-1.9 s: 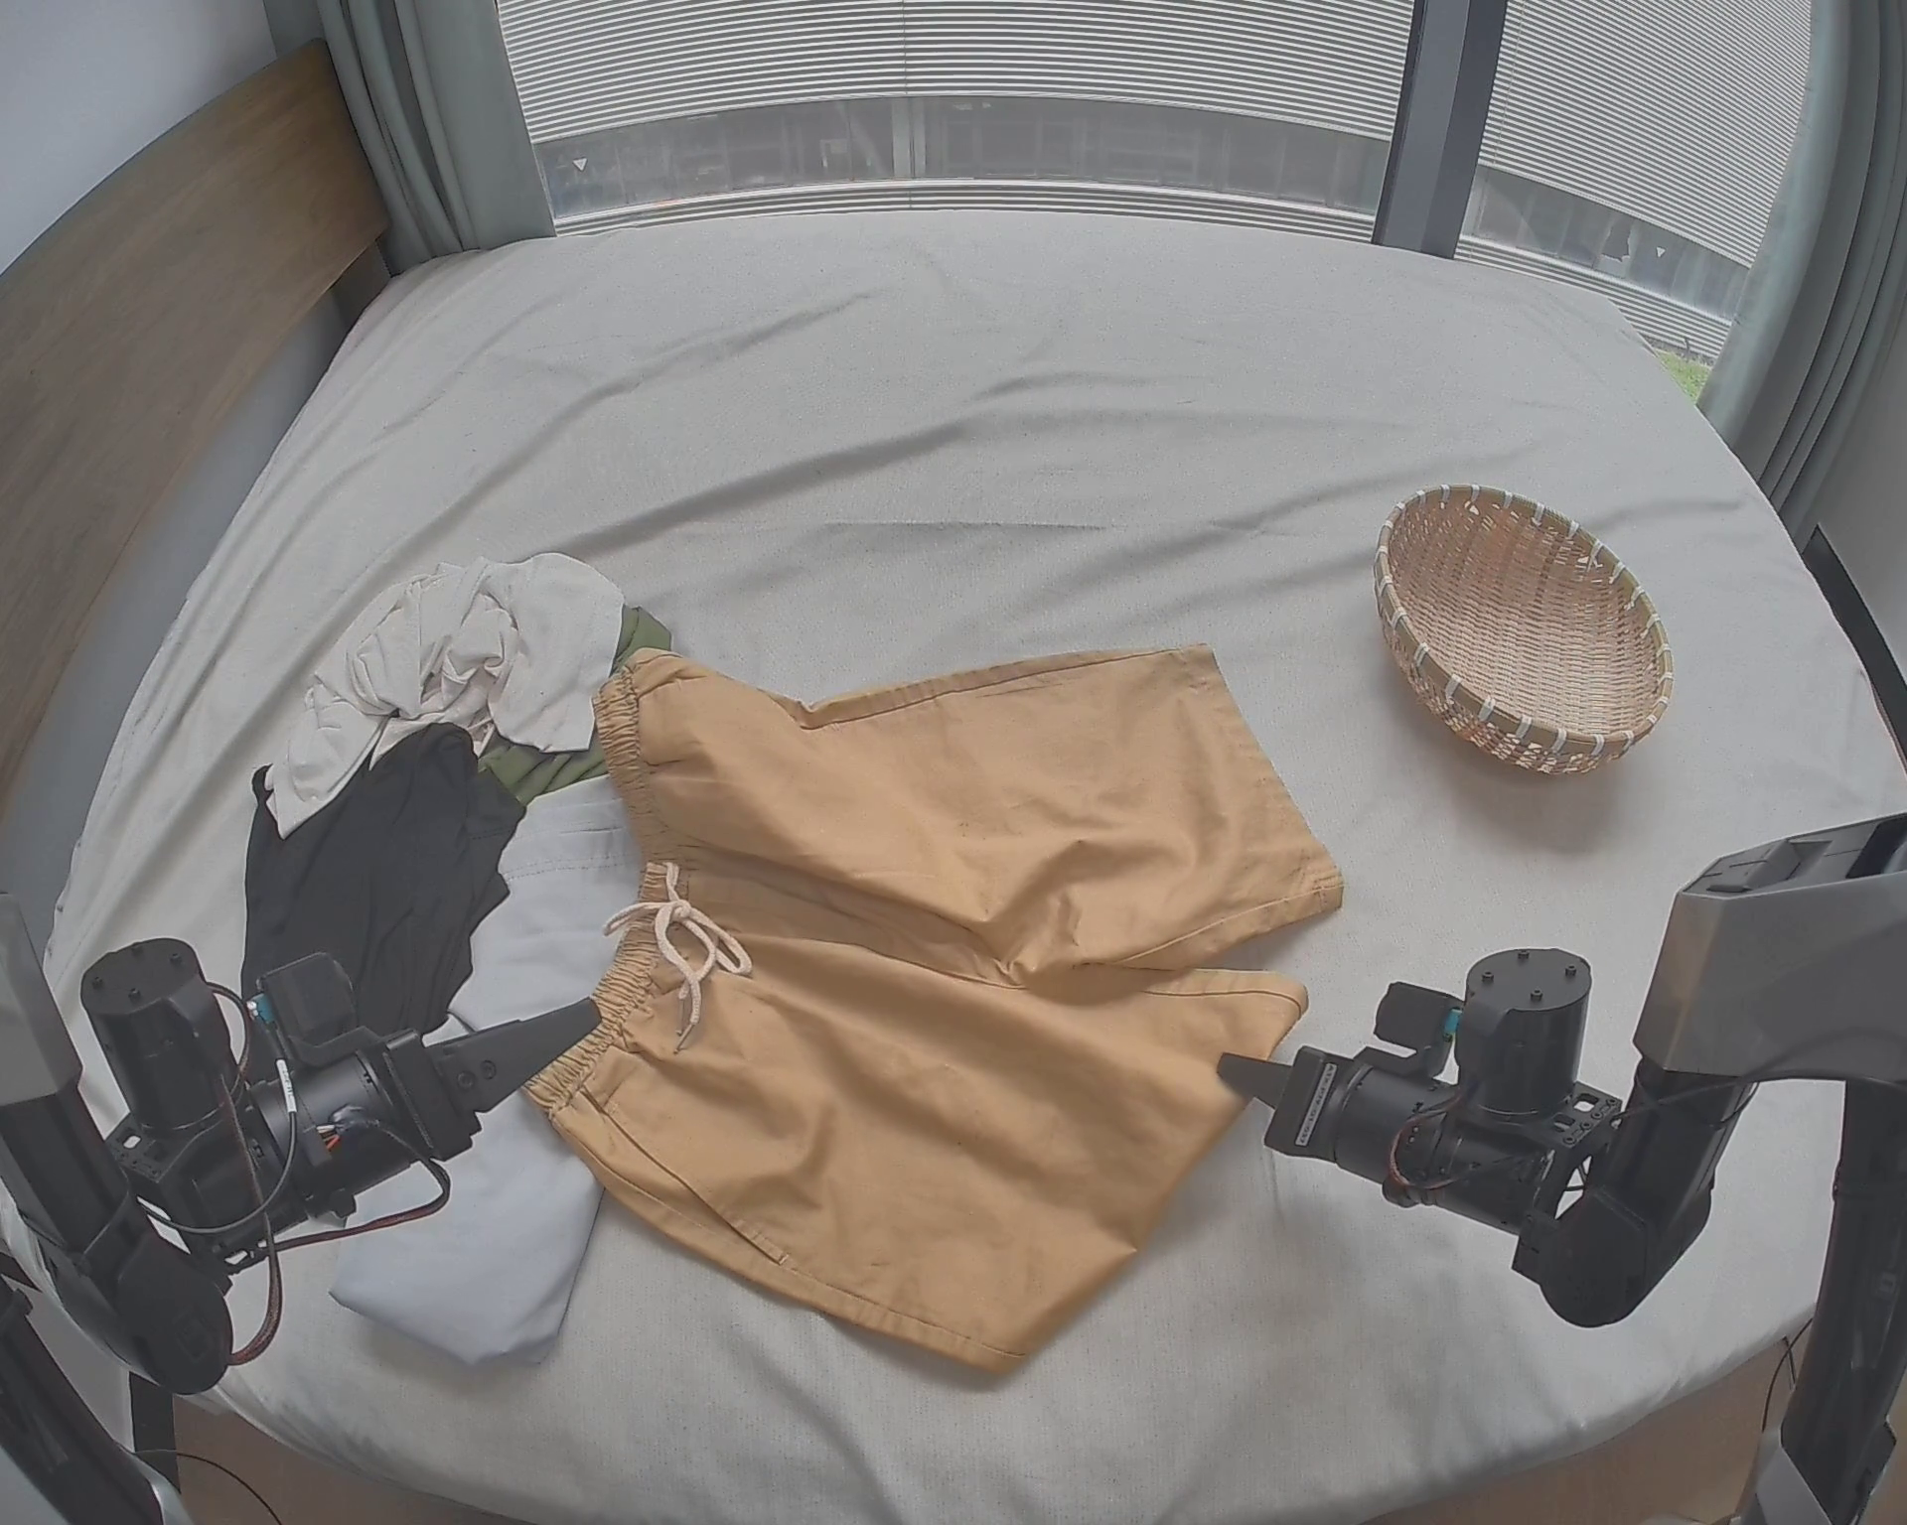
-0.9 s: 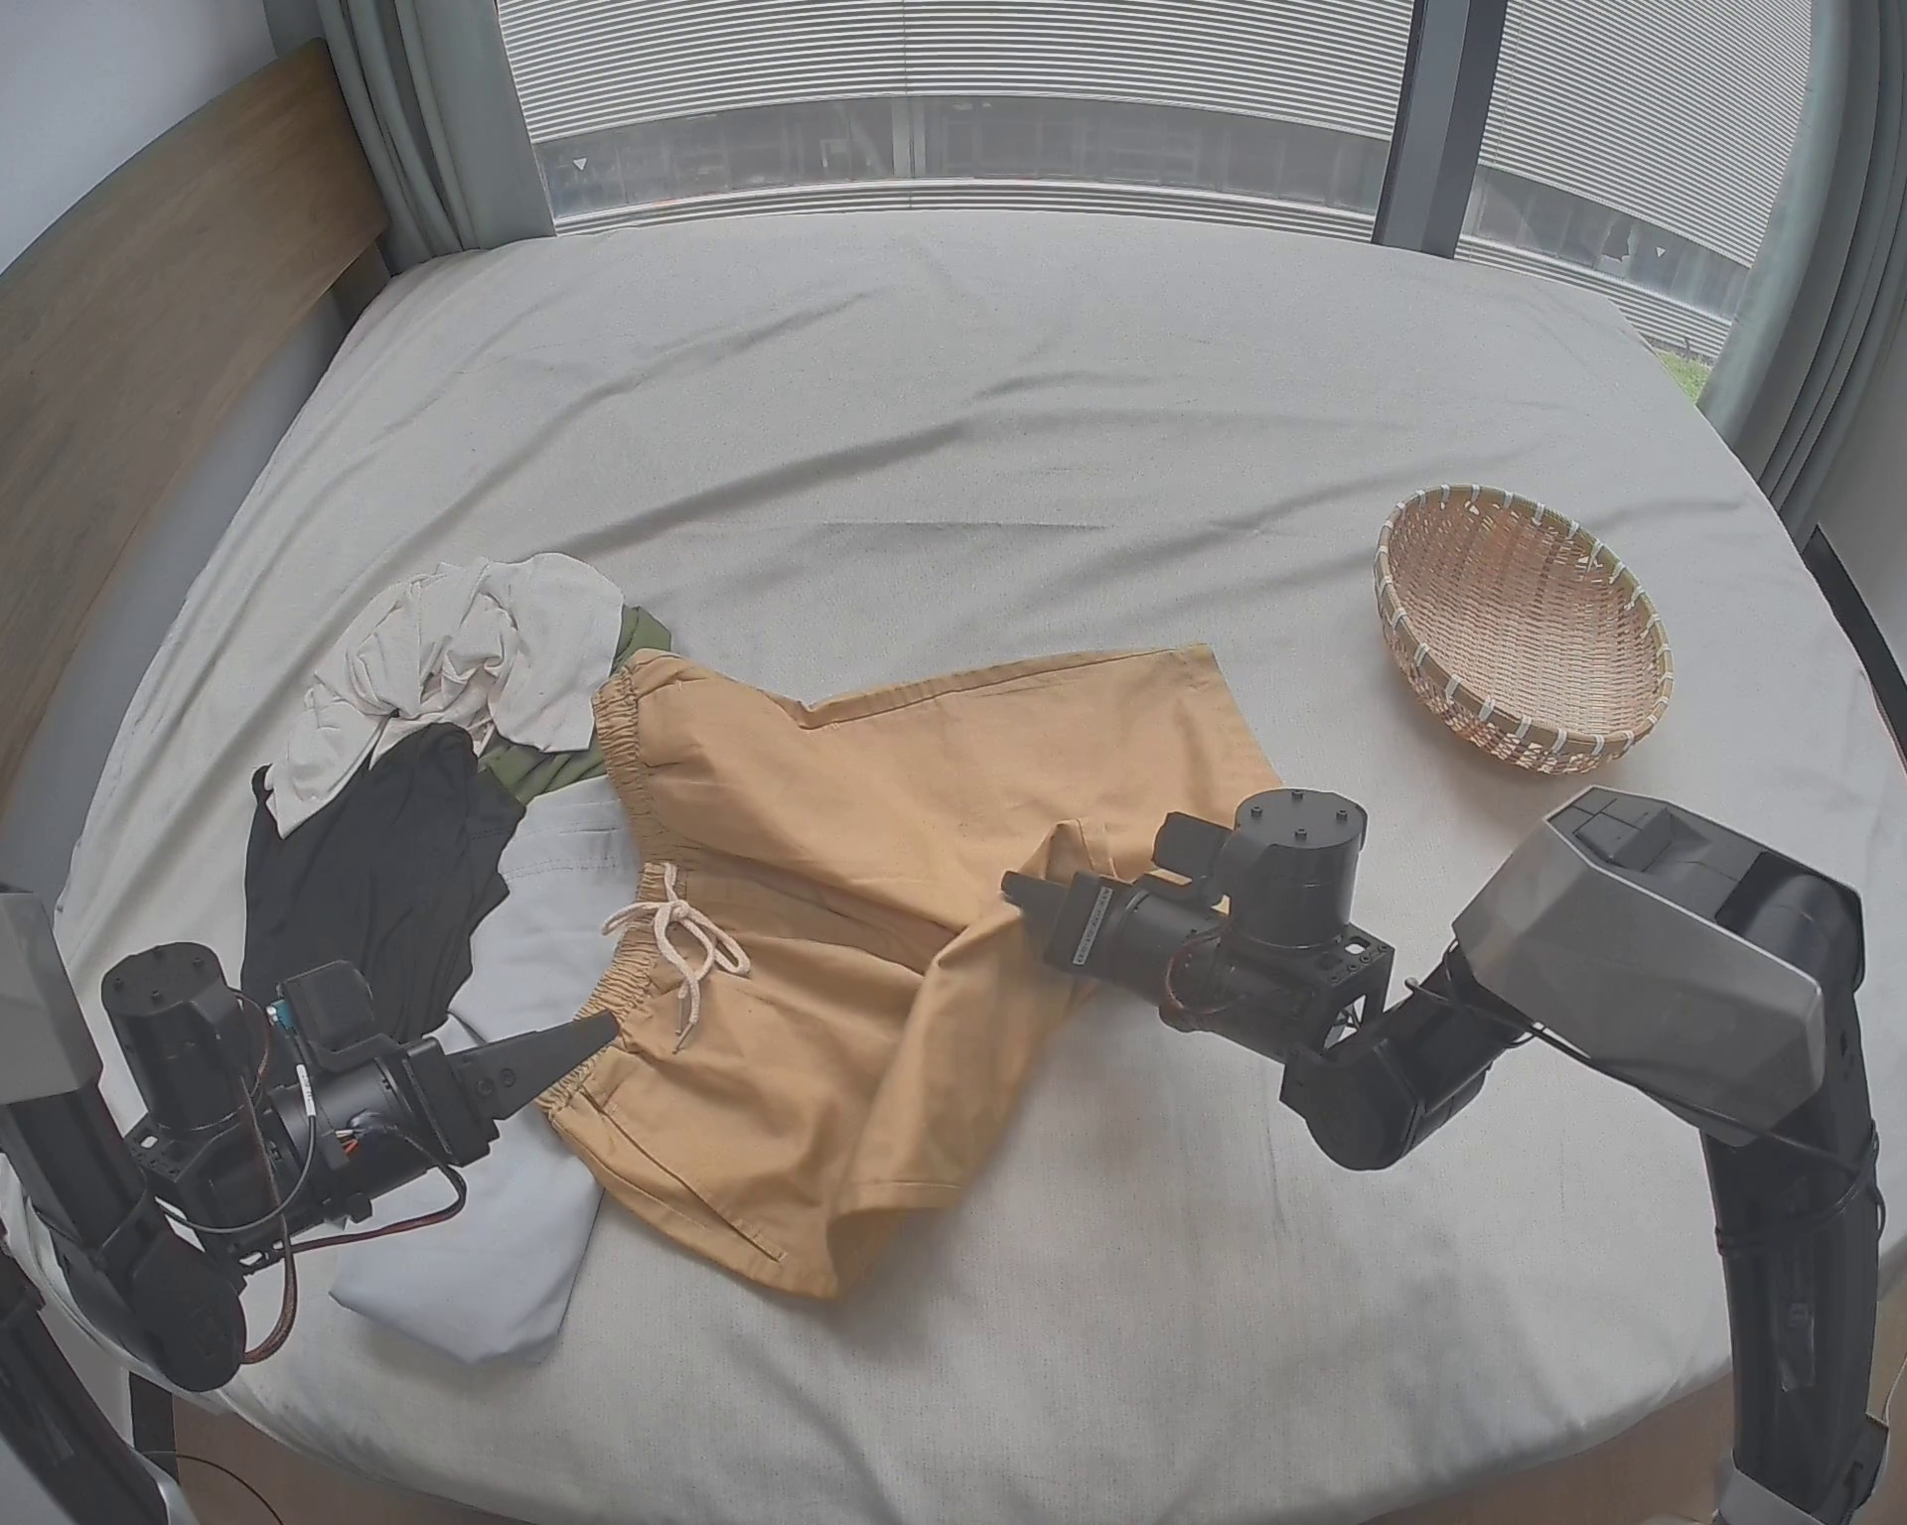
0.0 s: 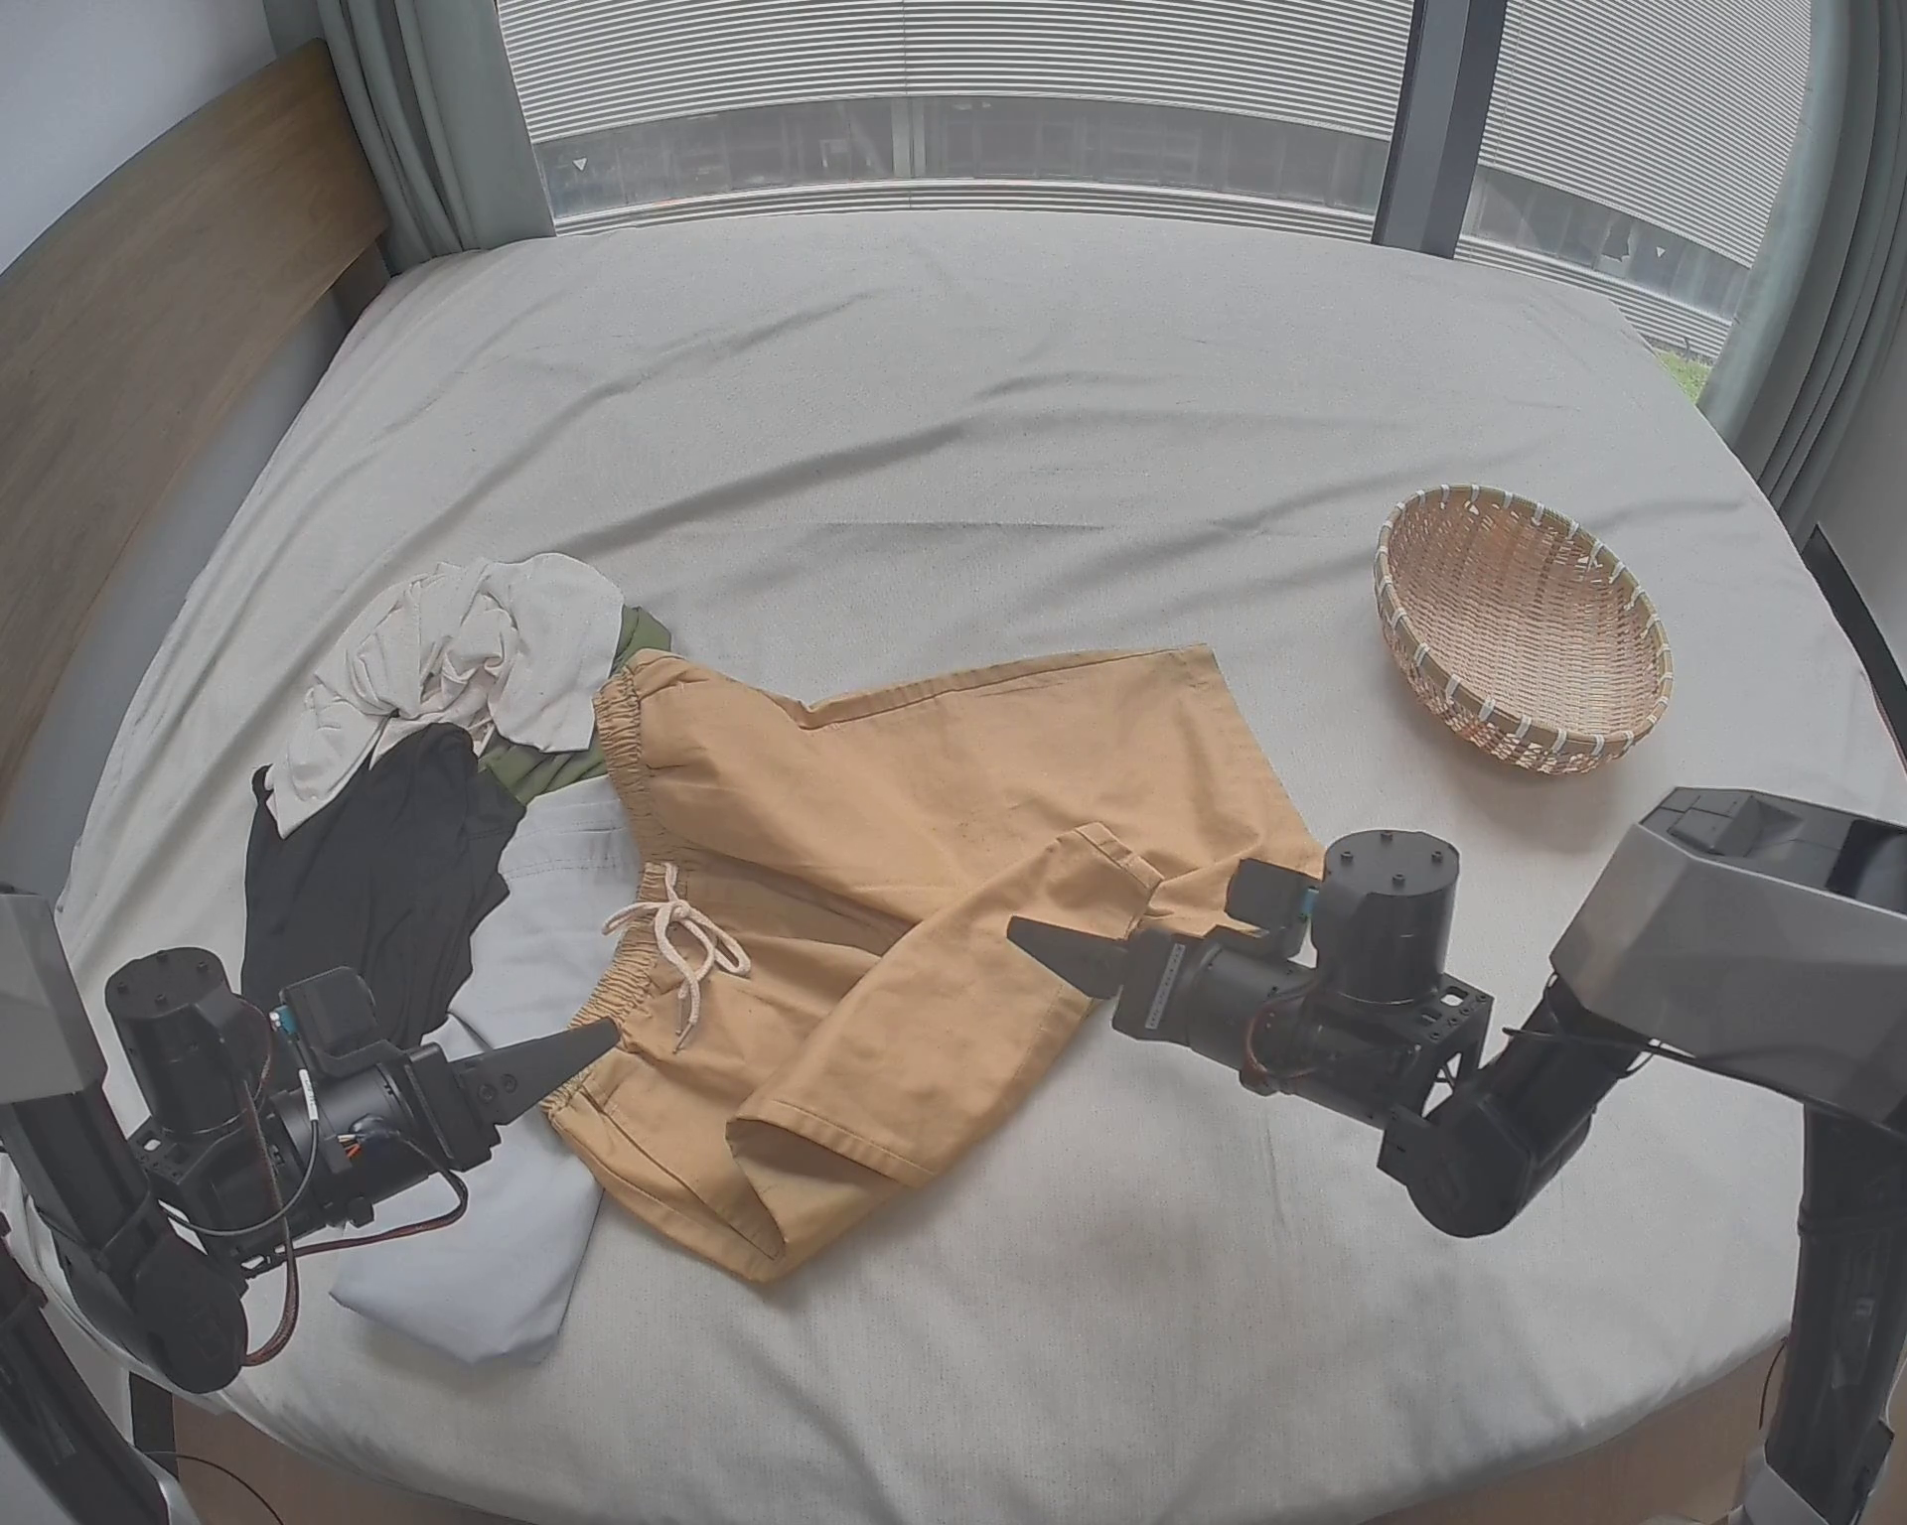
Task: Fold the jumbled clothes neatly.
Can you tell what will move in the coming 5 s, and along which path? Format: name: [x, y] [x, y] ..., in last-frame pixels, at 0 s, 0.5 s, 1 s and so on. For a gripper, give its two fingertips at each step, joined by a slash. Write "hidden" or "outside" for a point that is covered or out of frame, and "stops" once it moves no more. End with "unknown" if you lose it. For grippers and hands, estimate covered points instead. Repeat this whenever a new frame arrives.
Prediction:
tan drawstring shorts: [891, 917] [891, 917] [891, 917] [890, 917] [889, 919] [892, 921] [894, 923] [894, 923] [894, 923] [914, 942] [934, 957]
robot's right gripper: [1028, 928]/[1133, 946] [1032, 997]/[1138, 1010] [963, 978]/[1065, 999] [935, 959]/[1036, 992] [992, 972]/[1007, 977] [1035, 1001]/[1042, 1003] [1000, 990]/[1084, 1017] [968, 1010]/[1065, 1037] [1013, 1009]/[1018, 1010] [1063, 1003]/[1068, 1004] [1304, 963]/[1308, 965]

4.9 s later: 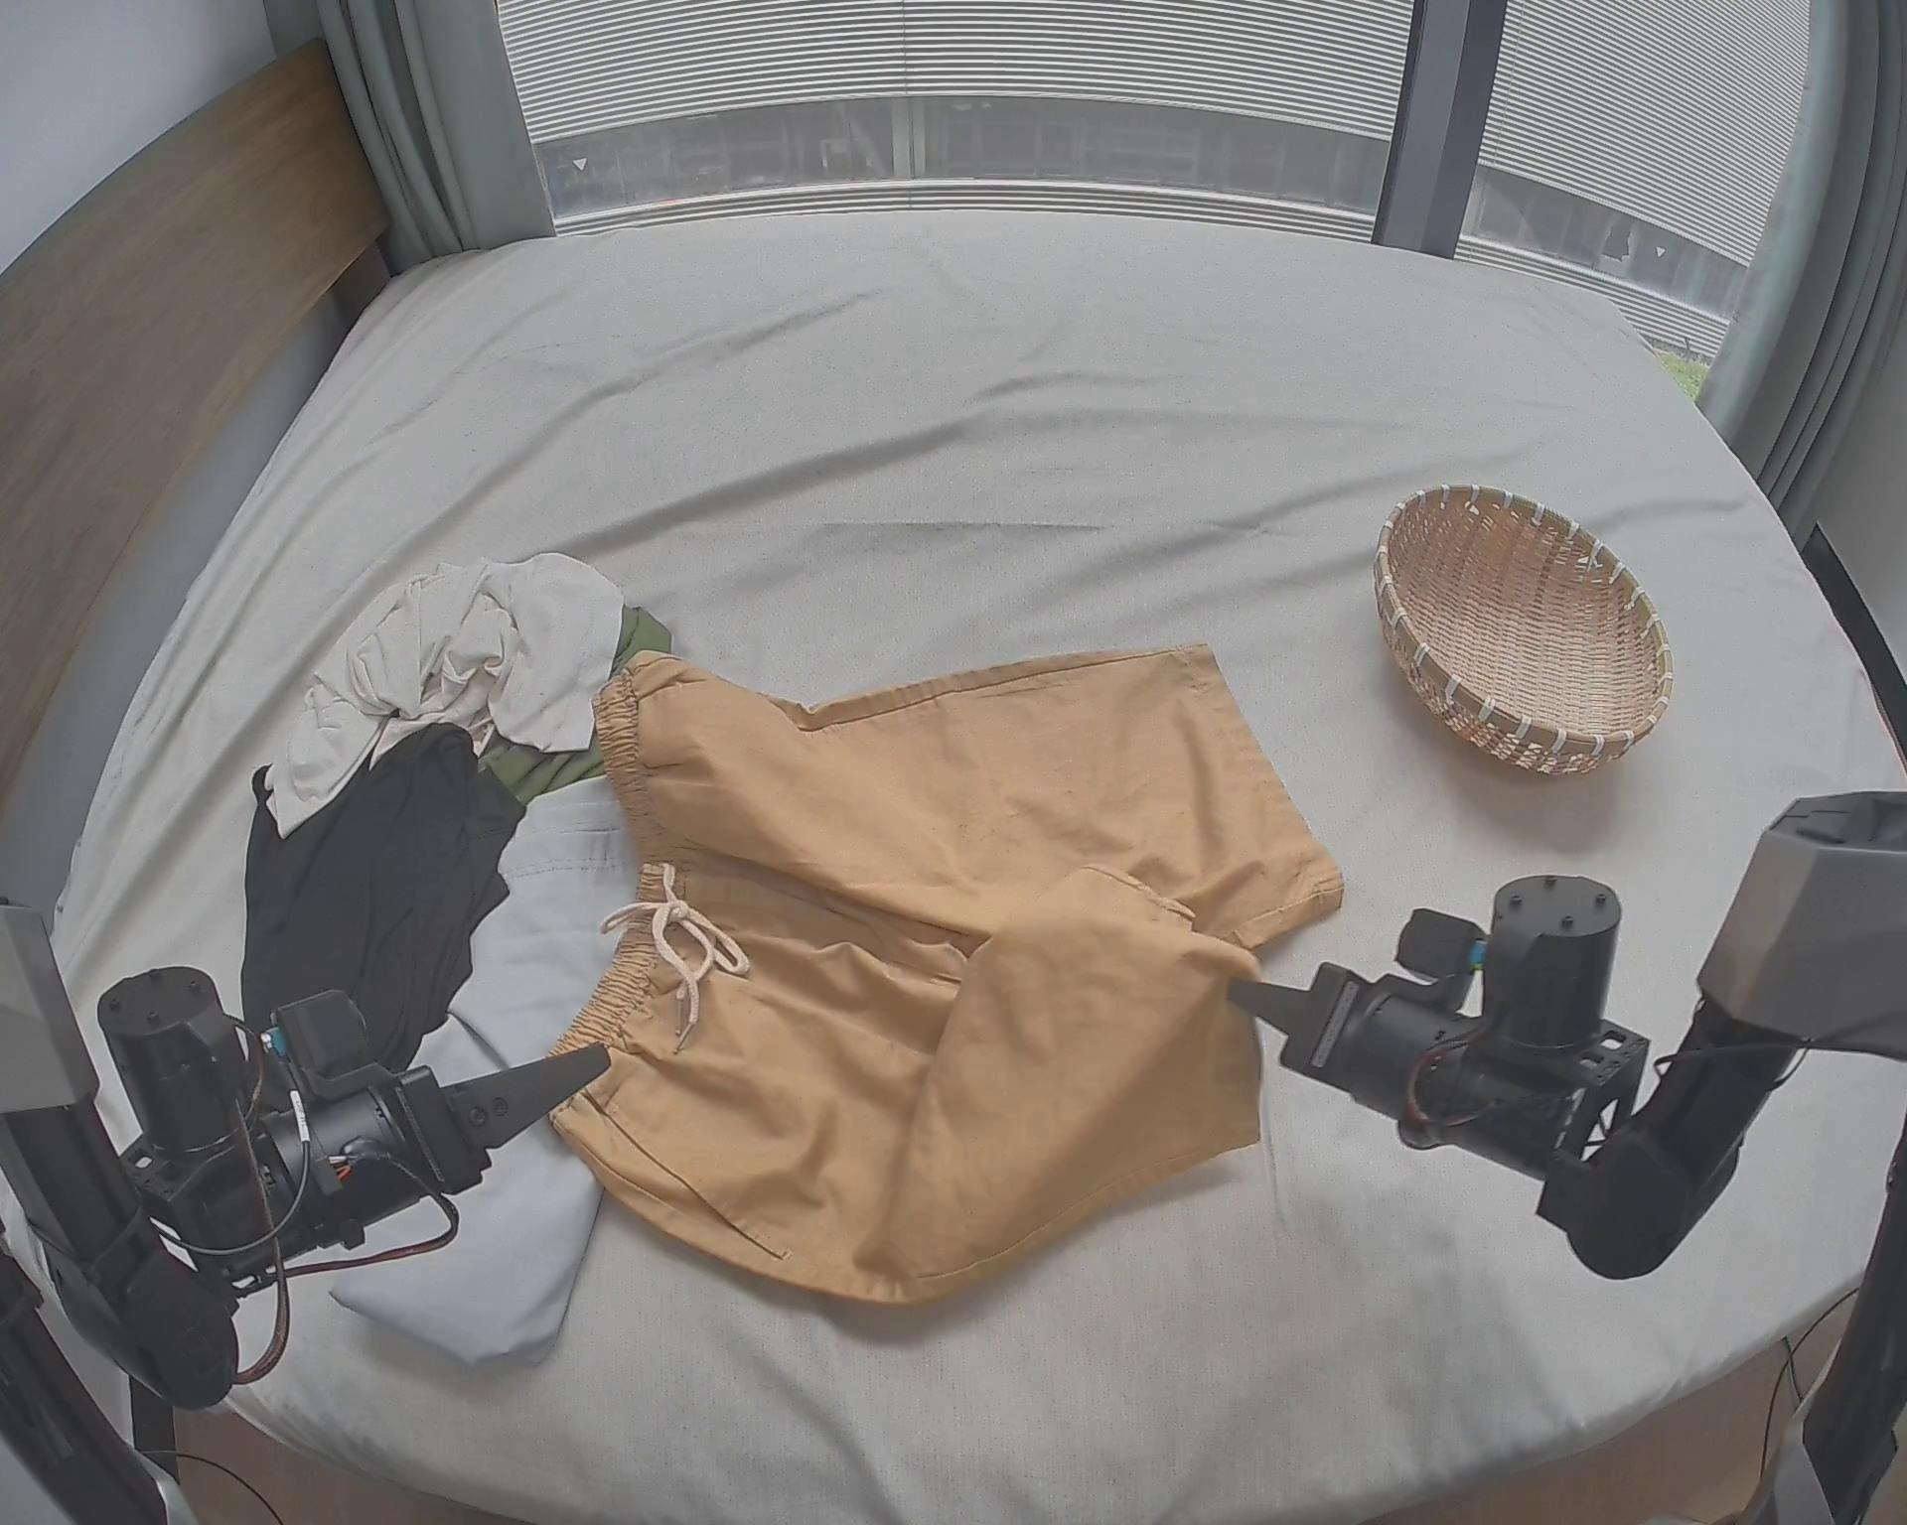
tan drawstring shorts: [930, 956] [949, 960] [969, 963] [980, 965] [980, 965] [980, 967] [980, 972] [980, 973] [980, 975] [981, 988] [983, 1022]
robot's left gripper: [532, 1073]/[603, 1059] [557, 1106]/[630, 1094] [557, 1153]/[639, 1152] [561, 1188]/[649, 1186] [600, 1154]/[688, 1150] [659, 1141]/[678, 1139] [644, 1160]/[651, 1160] [652, 1156]/[659, 1155] [648, 1159]/[655, 1158] [636, 1206]/[642, 1206] [627, 1241]/[633, 1241]
robot's right gripper: [1259, 971]/[1263, 973] [1402, 979]/[1406, 981] [1413, 1023]/[1417, 1025] [1364, 1010]/[1450, 1052] [1377, 989]/[1461, 1030] [1384, 991]/[1467, 1033] [1371, 1053]/[1453, 1090] [1320, 1156]/[1409, 1181] [1362, 1198]/[1368, 1199] [1393, 1215]/[1398, 1216] [1378, 1286]/[1383, 1286]

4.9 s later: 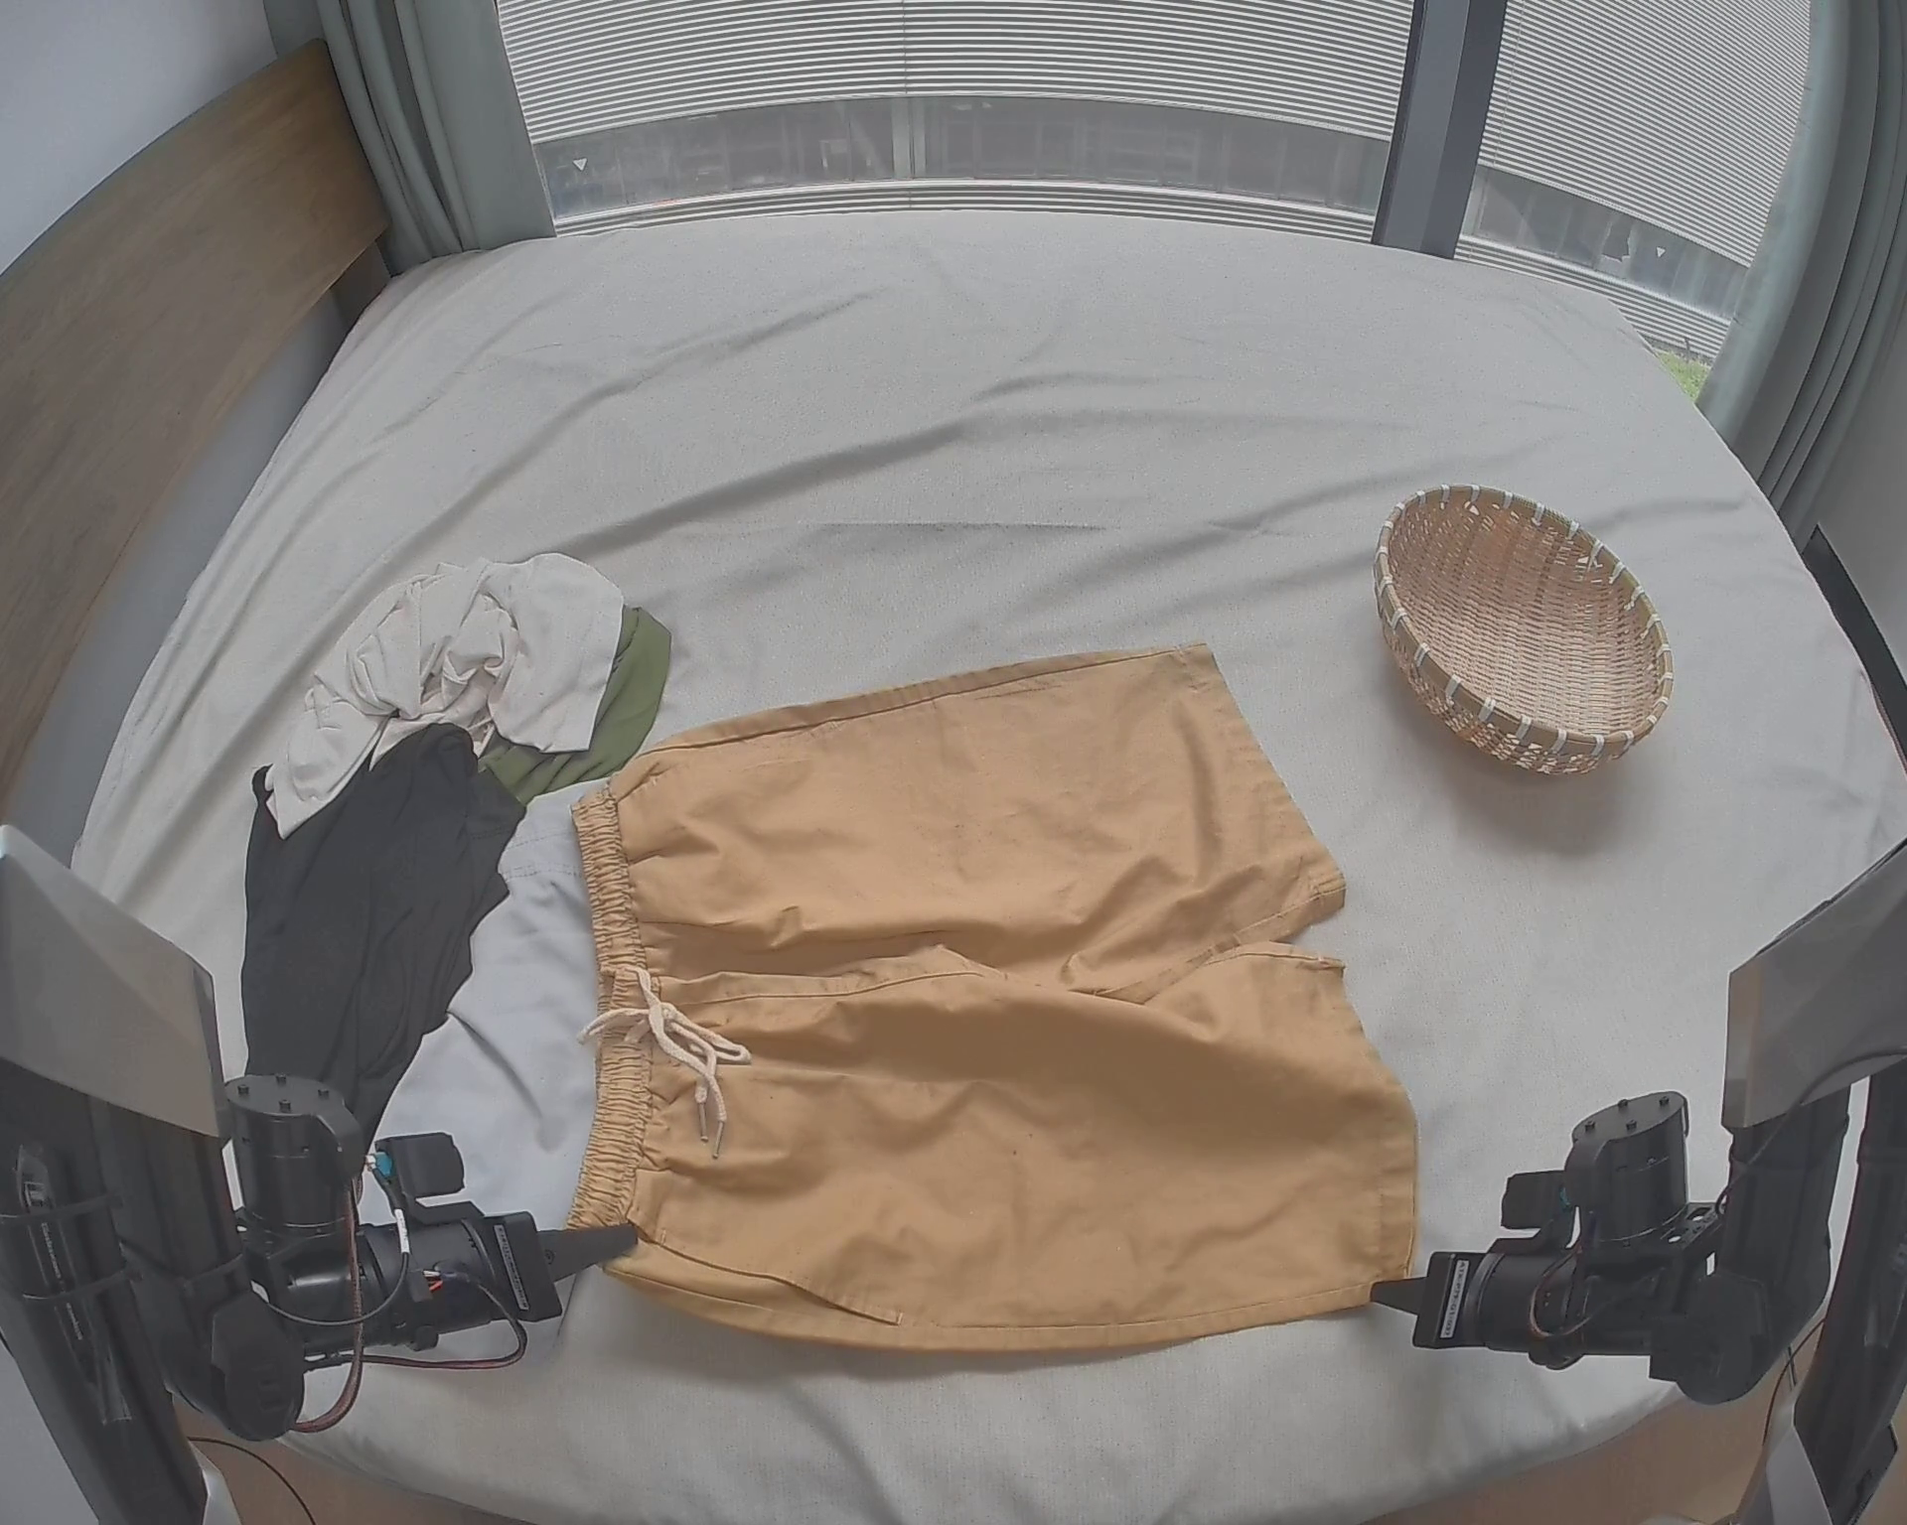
tan drawstring shorts: [983, 1022] [983, 1025] [983, 1028] [982, 1029] [980, 1031] [972, 915] [976, 879] [983, 859] [982, 858] [971, 858] [959, 860]
robot's left gripper: [625, 1237]/[632, 1237] [629, 1256]/[636, 1257] [617, 1224]/[624, 1224] [603, 1260]/[610, 1261] [581, 1257]/[588, 1258] [557, 1013]/[564, 1014] [548, 893]/[554, 890] [548, 891]/[554, 887] [547, 901]/[553, 897] [564, 881]/[570, 877] [509, 880]/[579, 816]
robot's right gripper: [1378, 1283]/[1384, 1283] [1375, 1287]/[1381, 1288] [1380, 1239]/[1386, 1240] [1395, 1285]/[1401, 1285] [1403, 1230]/[1409, 1230] [1399, 937]/[1404, 938] [1391, 761]/[1397, 763] [1410, 707]/[1416, 710] [1359, 671]/[1365, 674] [1306, 671]/[1312, 674] [1253, 684]/[1344, 729]

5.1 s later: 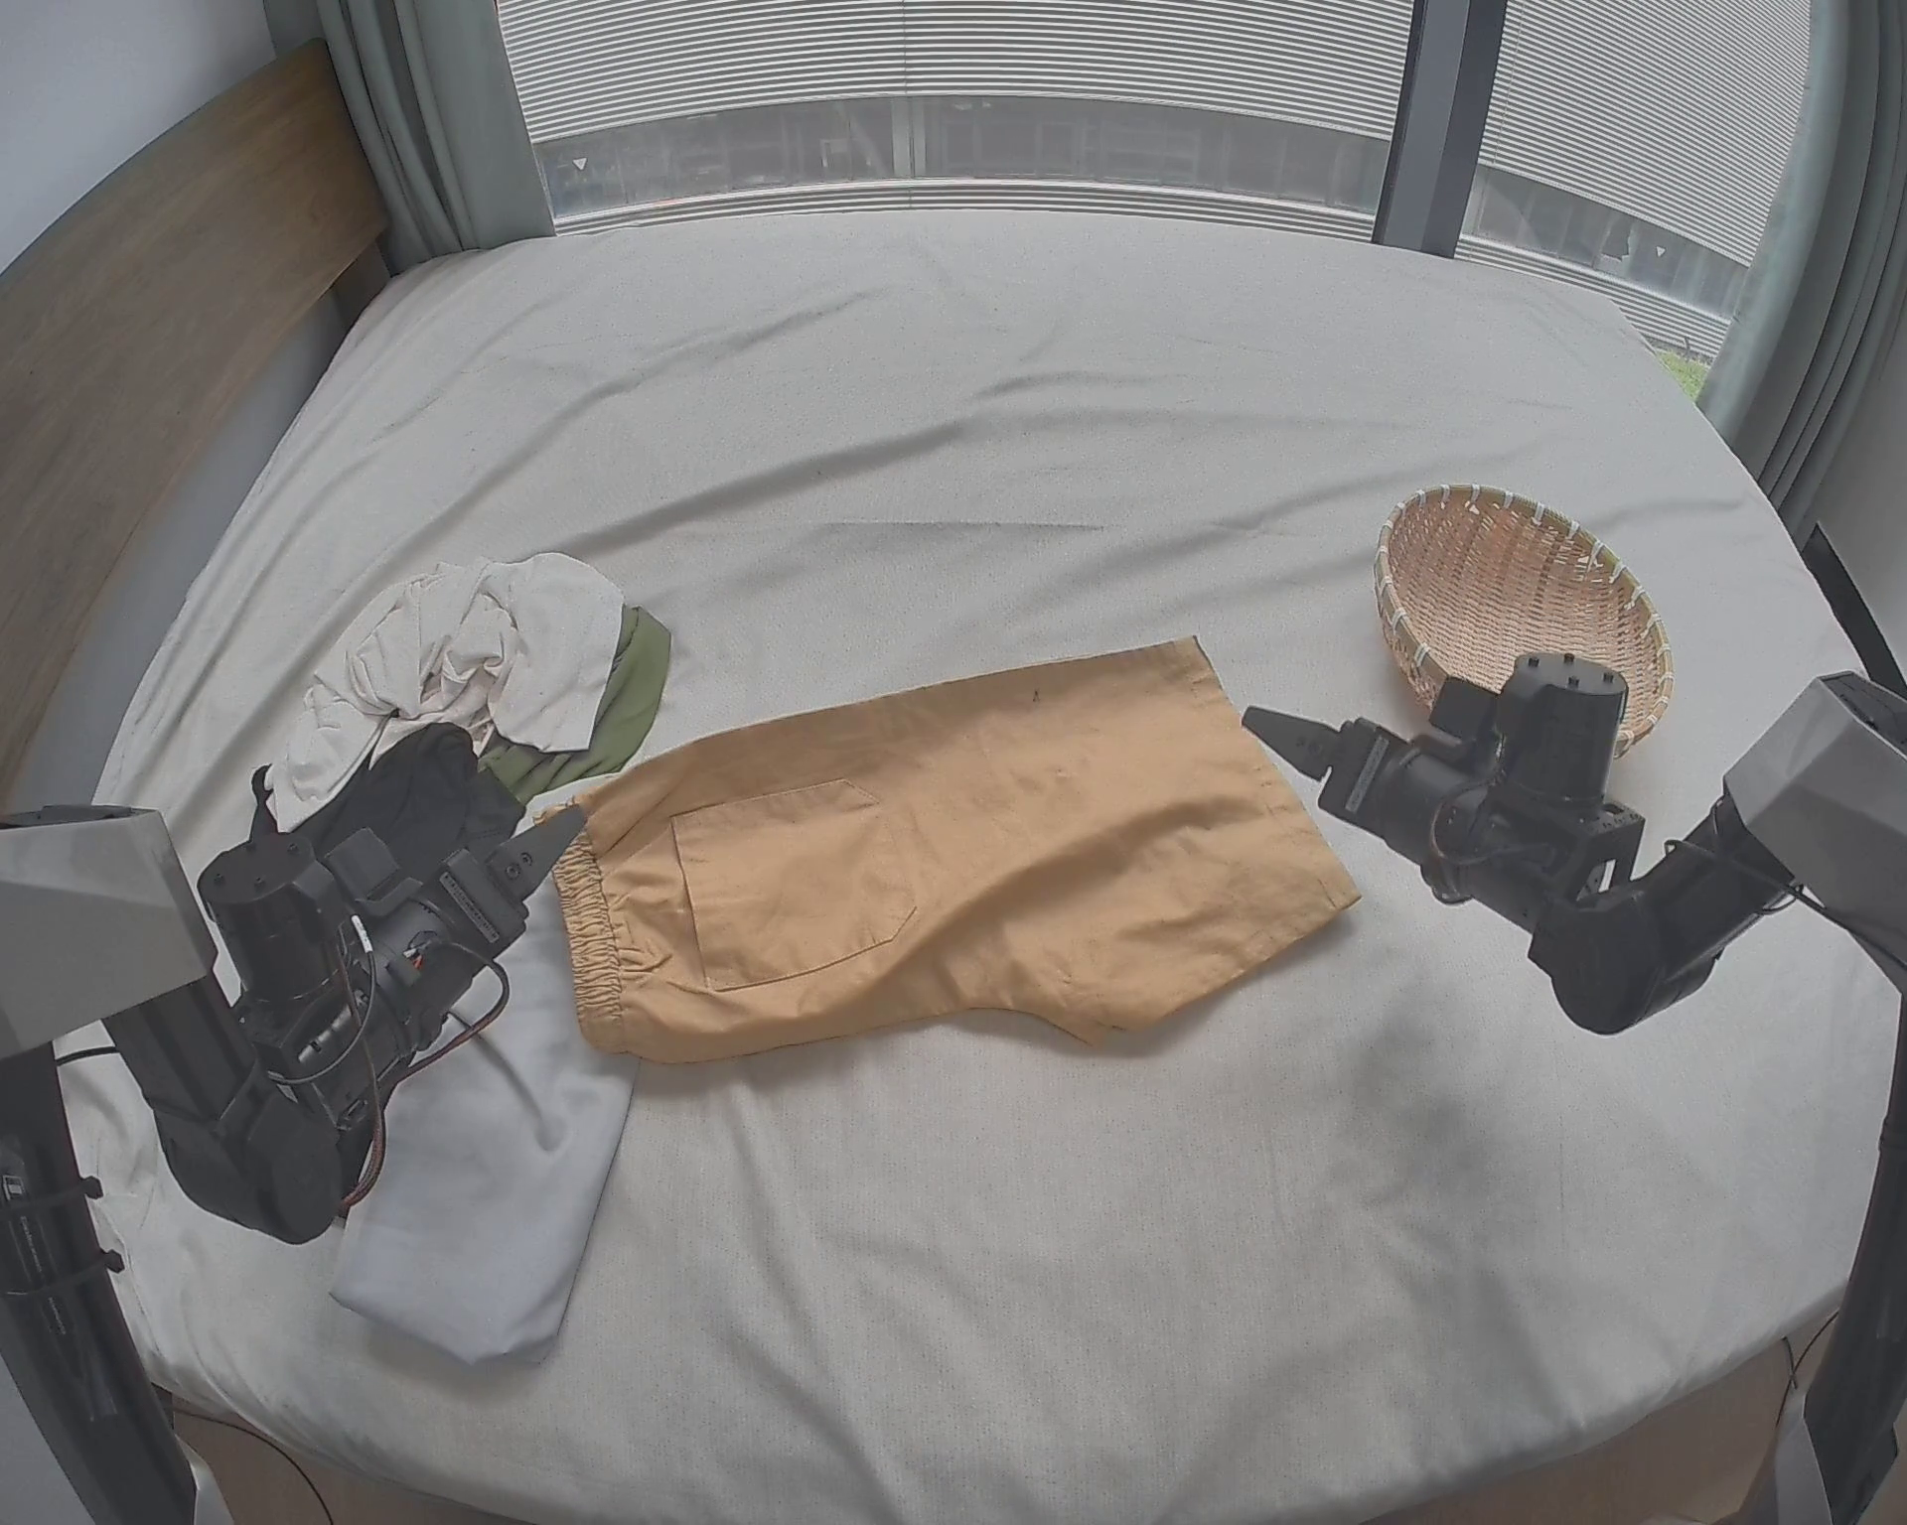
tan drawstring shorts: [957, 861] [957, 861] [957, 861] [958, 861] [986, 873] [1051, 904] [1117, 935] [1154, 954] [1150, 958] [1146, 961] [1057, 976]
robot's left gripper: [507, 881]/[578, 817] [609, 989]/[687, 945] [610, 1005]/[691, 968] [603, 1020]/[685, 982] [587, 1040]/[670, 998] [599, 1076]/[685, 1035] [670, 1070]/[761, 1037] [753, 1065]/[847, 1038] [827, 1050]/[921, 1029] [844, 1048]/[857, 1045] [733, 1019]/[747, 1012]
robot's right gripper: [1257, 725]/[1349, 771] [1266, 886]/[1346, 955] [1223, 845]/[1301, 918] [1230, 811]/[1270, 852] [1278, 868]/[1282, 871] [1418, 926]/[1422, 929] [1472, 936]/[1524, 970] [1487, 911]/[1567, 966] [1508, 851]/[1586, 909] [1508, 849]/[1585, 906] [1486, 866]/[1565, 920]

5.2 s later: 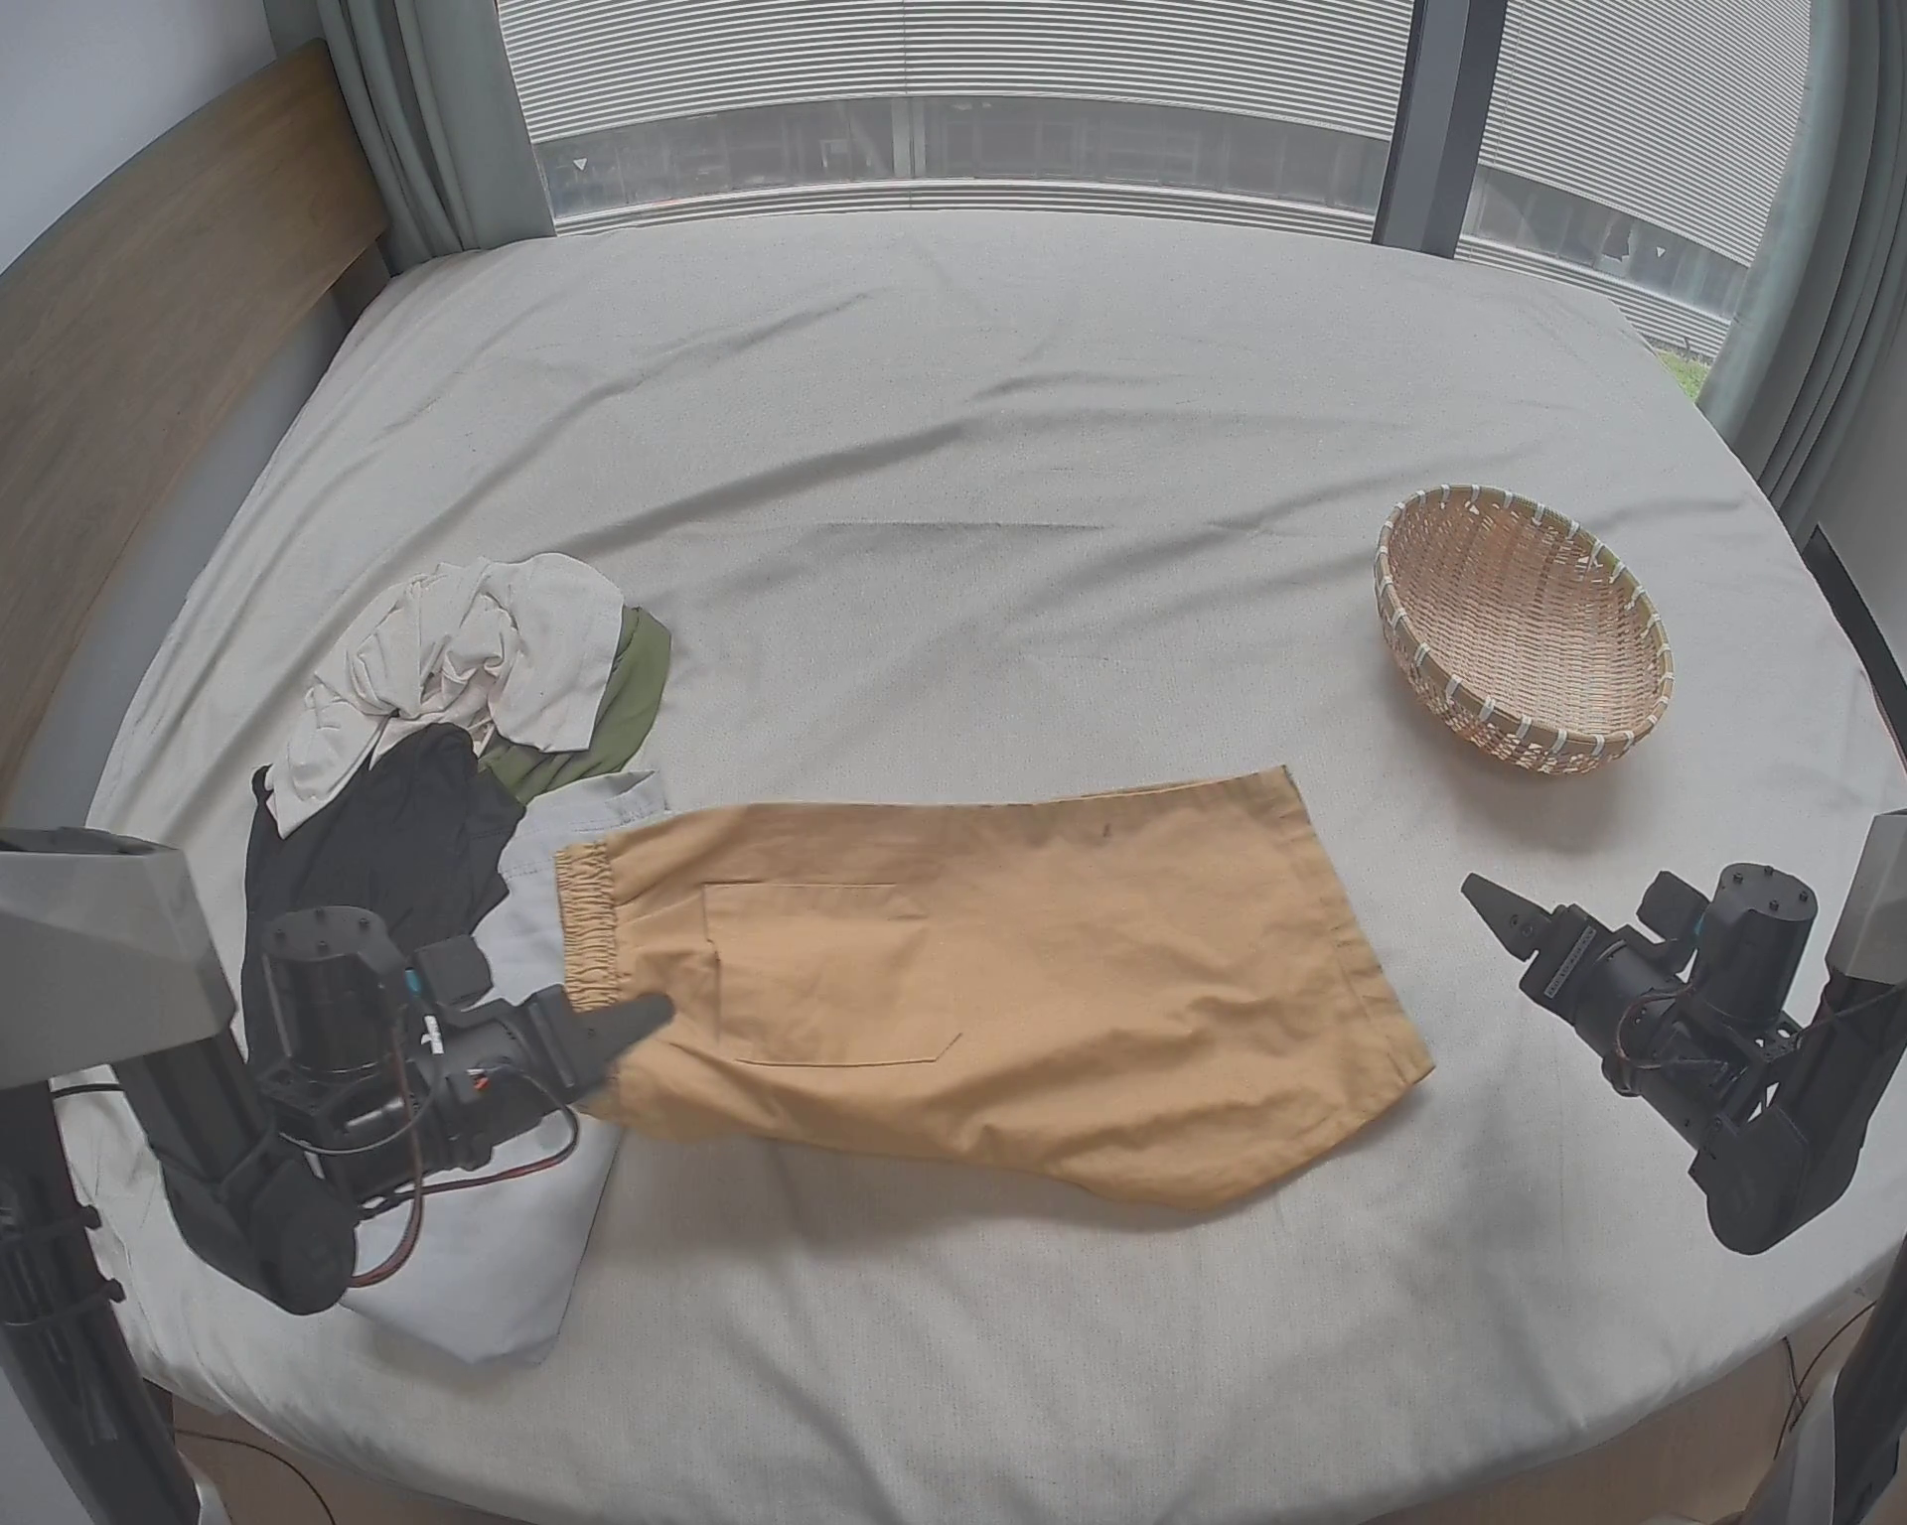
tan drawstring shorts: [998, 986] [924, 1007] [1022, 1004] [1085, 998] [1088, 1013] [1088, 1014] [1088, 1015] [1088, 1016] [1088, 1016] [1095, 995] [1103, 969]
robot's left gripper: [646, 1011]/[659, 1003] [595, 994]/[607, 986] [868, 972]/[883, 971] [1063, 971]/[1081, 971] [1070, 981]/[1144, 978] [1005, 999]/[1118, 992] [801, 1044]/[909, 1032] [644, 1055]/[738, 1041] [636, 1080]/[731, 1066] [635, 1093]/[730, 1079] [628, 1096]/[723, 1079]
robot's right gripper: [1476, 874]/[1555, 927] [1442, 898]/[1524, 948] [1405, 905]/[1490, 954] [1390, 883]/[1473, 936] [1391, 874]/[1471, 932] [1383, 899]/[1463, 957] [1344, 947]/[1424, 1004] [1257, 1006]/[1342, 1057] [1200, 1047]/[1292, 1090] [1224, 1058]/[1241, 1066] [1208, 977]/[1224, 985]

